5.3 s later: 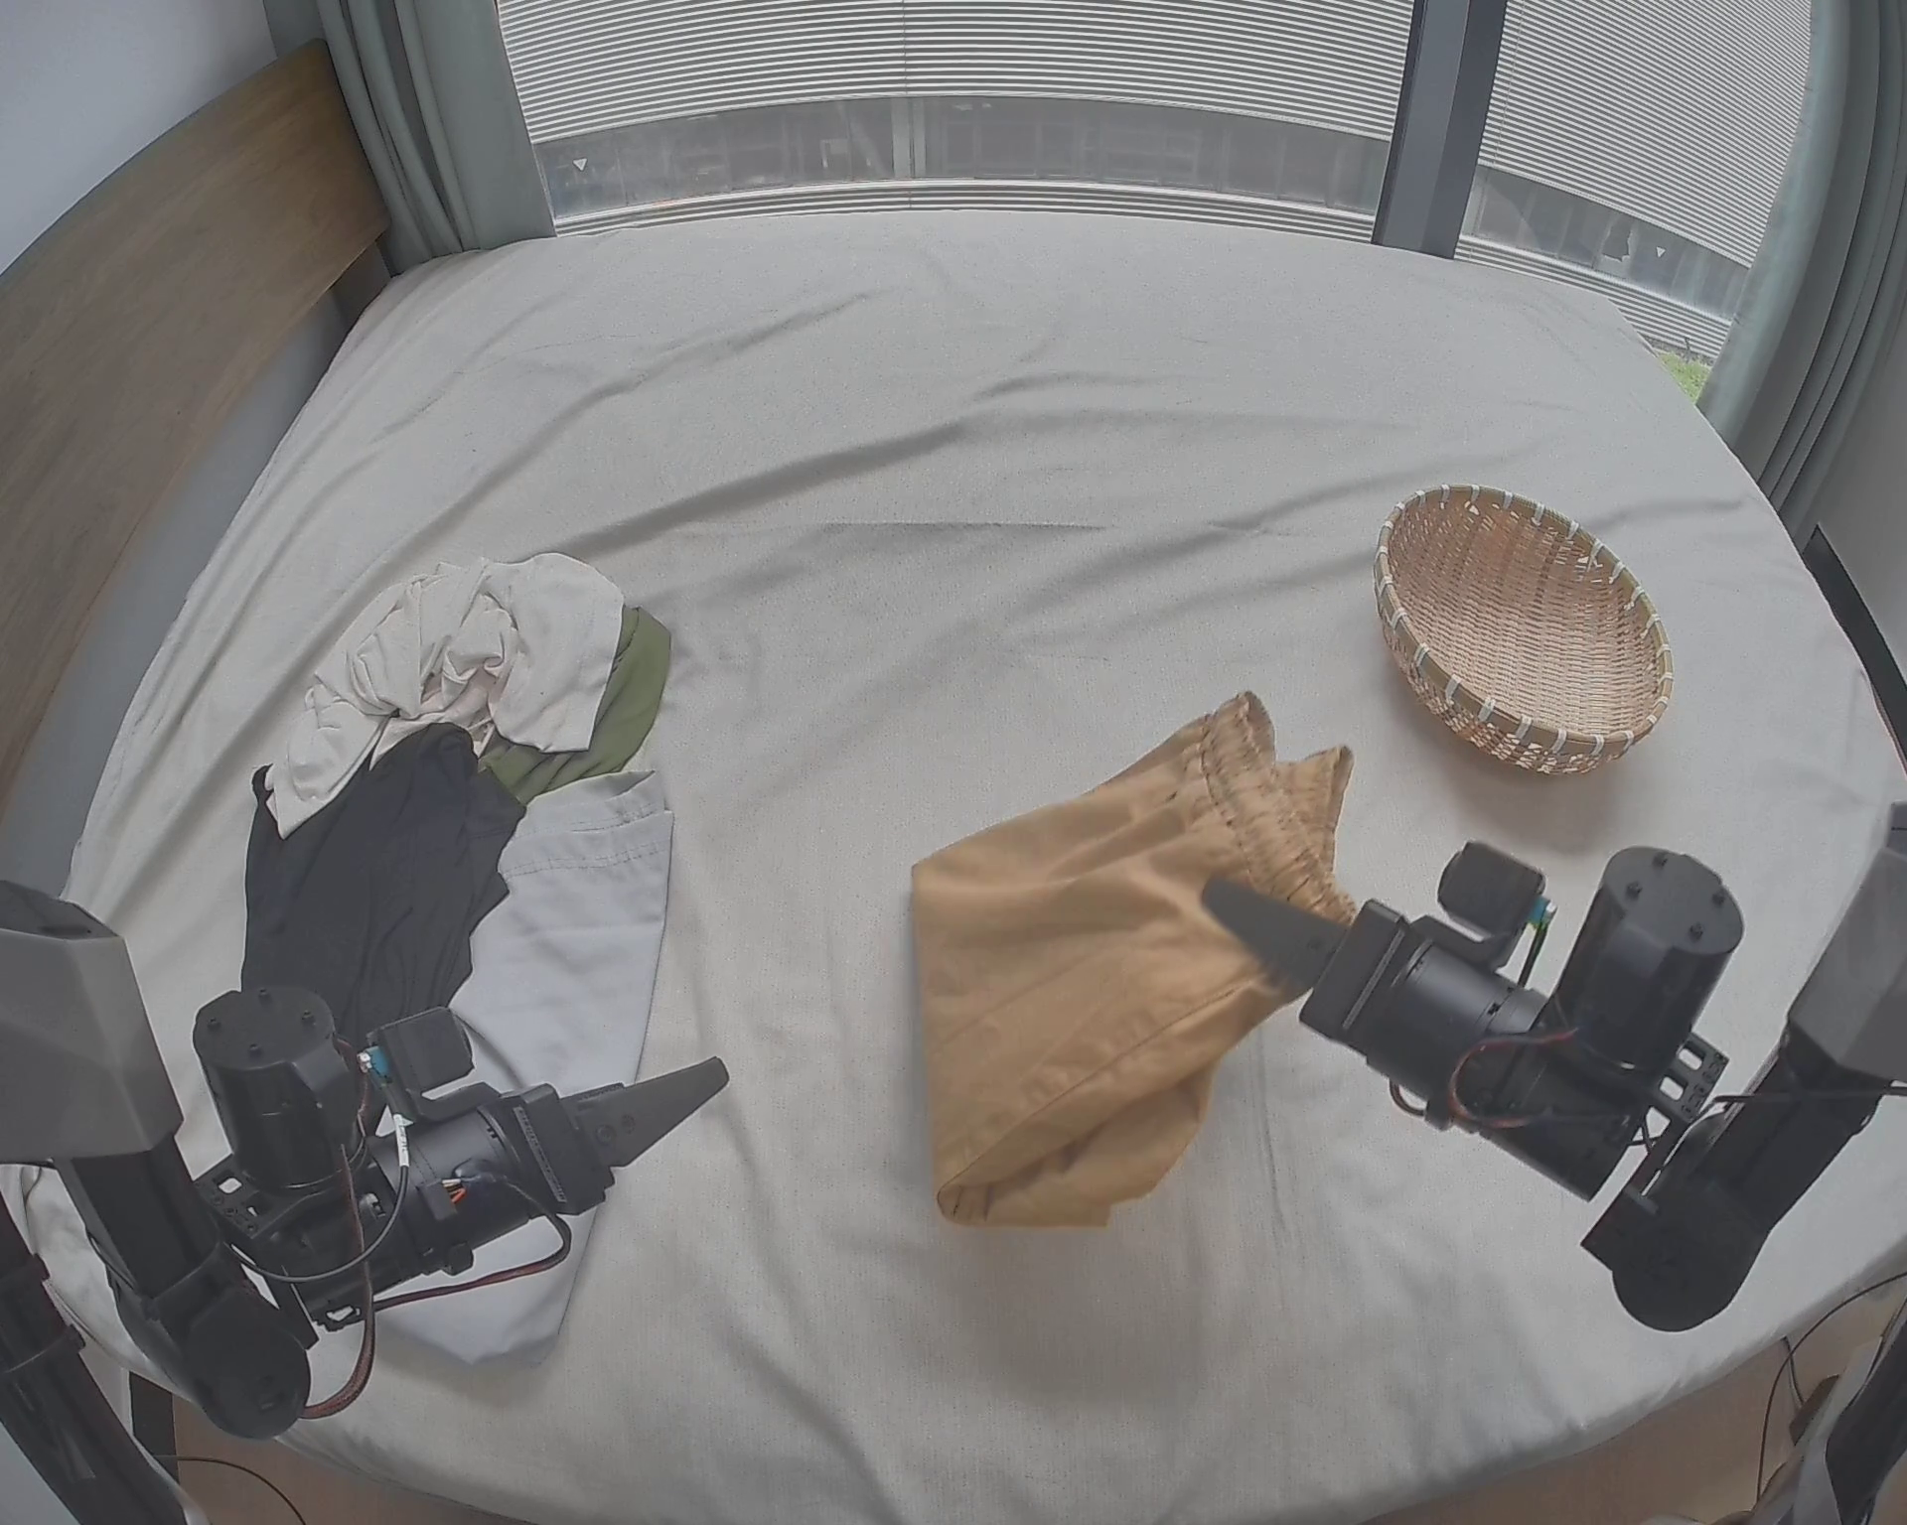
tan drawstring shorts: [1109, 953] [1235, 795] [1362, 637] [1440, 556] [1497, 607] [1492, 680] [1490, 695] stops
robot's left gripper: [623, 1088]/[719, 1072] [629, 1078]/[725, 1065] [626, 1074]/[723, 1061] [626, 1080]/[722, 1067] [624, 1077]/[719, 1065] [630, 1074]/[726, 1063] [649, 1075]/[747, 1069] [666, 1063]/[765, 1062] [576, 1022]/[606, 1055] [370, 1253]/[385, 1380] [270, 1347]/[339, 1483]
robot's right gripper: [1229, 837]/[1241, 846] [1340, 639]/[1352, 652] [1444, 516]/[1457, 530] [1567, 434]/[1580, 449] [1576, 562]/[1605, 588] [1545, 674]/[1631, 731] [1564, 704]/[1652, 758] [1526, 805]/[1622, 824] [1568, 947]/[1651, 910] [1773, 1133]/[1832, 1062] [1817, 1242]/[1899, 1189]

